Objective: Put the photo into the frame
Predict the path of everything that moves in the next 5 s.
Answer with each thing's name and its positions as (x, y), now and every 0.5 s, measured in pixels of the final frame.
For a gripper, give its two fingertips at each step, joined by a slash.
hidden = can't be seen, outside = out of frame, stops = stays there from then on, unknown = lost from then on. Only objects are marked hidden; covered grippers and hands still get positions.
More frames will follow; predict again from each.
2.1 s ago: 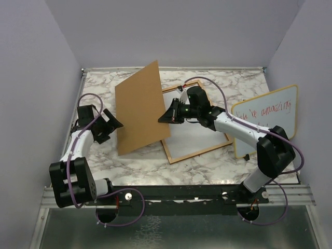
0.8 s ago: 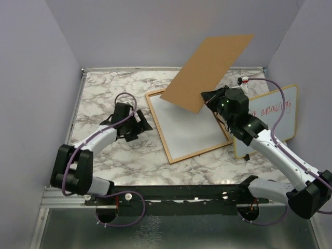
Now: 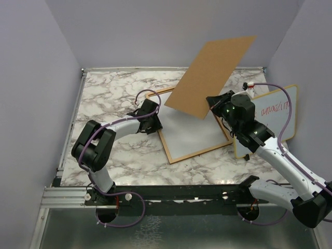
brown backing board: (210, 76) (200, 88) (190, 107) (190, 105) (189, 102) (187, 98) (185, 93) (184, 100) (181, 105) (176, 107) (171, 108)
wooden picture frame: (187, 120) (177, 122) (167, 123) stops
robot's left gripper: (155, 130)/(161, 128) (149, 129)/(153, 128) (131, 127)/(137, 125) (132, 106)/(141, 103) (155, 96)/(169, 89) (166, 77)/(180, 69) (176, 65)/(190, 57) (169, 73)/(184, 64) (161, 87)/(174, 81) (161, 94)/(163, 93) (157, 90)/(157, 90)
robot's right gripper: (209, 97)/(209, 97) (211, 100)/(211, 100) (209, 110)/(209, 110) (209, 109)/(209, 109) (205, 105)/(205, 105) (202, 97)/(202, 97) (199, 93)/(199, 93) (188, 91)/(188, 91) (181, 99)/(181, 99) stops

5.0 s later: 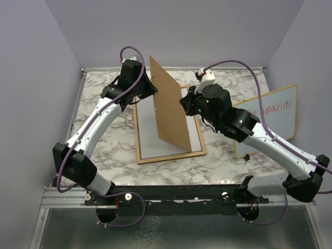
brown backing board: (170, 108) (164, 105) (165, 112) (167, 113) (168, 113) (169, 115) (168, 119) (167, 122) stops
robot's left gripper: (156, 90)/(156, 90) (146, 85)/(146, 85) (148, 97)/(148, 97) (149, 96)/(149, 96) (149, 97)/(149, 97) (149, 101)/(149, 101) (145, 110)/(148, 107) (141, 117)/(147, 112) (140, 117)/(142, 116) stops
robot's right gripper: (181, 100)/(181, 100) (187, 95)/(194, 96) (191, 116)/(200, 117) (198, 120)/(207, 121) (200, 121)/(208, 123) (200, 121)/(208, 123) (201, 123)/(208, 124) (200, 124)/(208, 125) (196, 131)/(203, 132) (194, 133)/(199, 134) (190, 131)/(197, 132)

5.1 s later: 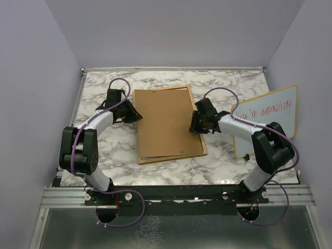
robot's right gripper: (189, 130)/(196, 131) (188, 121)/(196, 122) (182, 106)/(191, 109) (180, 102)/(189, 106) (182, 99)/(190, 104) (181, 97)/(190, 102) (178, 96)/(187, 100) (189, 94)/(199, 97) (194, 116)/(204, 118) (168, 129)/(174, 130) (143, 137)/(145, 137)

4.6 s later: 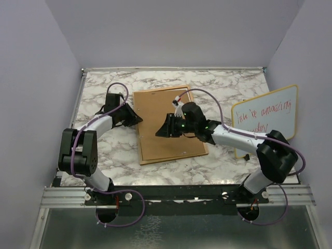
robot's left gripper: (141, 121)/(142, 120) (142, 120)/(143, 119) (142, 120)/(143, 119) (142, 120)/(143, 119) (142, 121)/(143, 120) (142, 121)/(143, 120) (141, 124)/(143, 122) (139, 124)/(144, 120) (139, 122)/(144, 118) (133, 129)/(135, 128) (135, 142)/(137, 140)
robot's right gripper: (157, 134)/(160, 134) (140, 138)/(143, 138) (138, 137)/(142, 137) (138, 136)/(142, 136) (139, 129)/(143, 129) (147, 123)/(153, 124) (169, 129)/(175, 130) (193, 121)/(200, 123) (192, 124)/(199, 125) (164, 152)/(168, 151) (148, 166)/(151, 164)

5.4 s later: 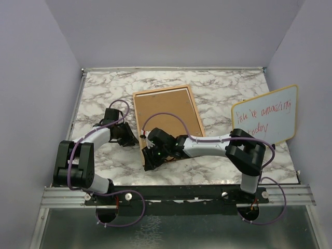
brown backing board: (169, 126) (169, 124) (169, 124) (169, 124) (169, 125) (169, 129) (169, 133) stops
wooden picture frame: (169, 124) (169, 124) (169, 124) (169, 124) (169, 125) (169, 129) (169, 133) stops
robot's left gripper: (136, 143)/(138, 141) (136, 142)/(138, 140) (135, 142)/(139, 140) (135, 131)/(142, 126) (135, 133)/(145, 126) (138, 133)/(147, 128) (138, 137)/(146, 133) (132, 141)/(143, 136) (133, 139)/(137, 138) stops
robot's right gripper: (146, 170)/(149, 167) (145, 162)/(149, 159) (146, 156)/(150, 153) (167, 118)/(175, 118) (192, 121)/(206, 121) (189, 127)/(202, 126) (191, 136)/(201, 135) (187, 132)/(198, 131) (165, 140)/(169, 141) (147, 143)/(151, 144) (142, 145)/(144, 146)

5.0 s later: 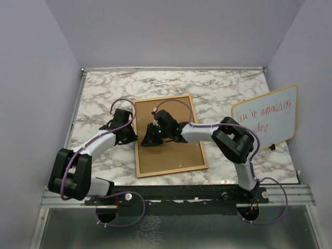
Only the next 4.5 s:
robot's right gripper: (142, 145)/(144, 146) (140, 147)/(142, 147) (138, 148)/(140, 148) (137, 149)/(139, 149) (140, 147)/(143, 147) (142, 152)/(145, 151) (136, 152)/(139, 151) (137, 152)/(140, 151) (144, 144)/(147, 144) (147, 121)/(151, 121)

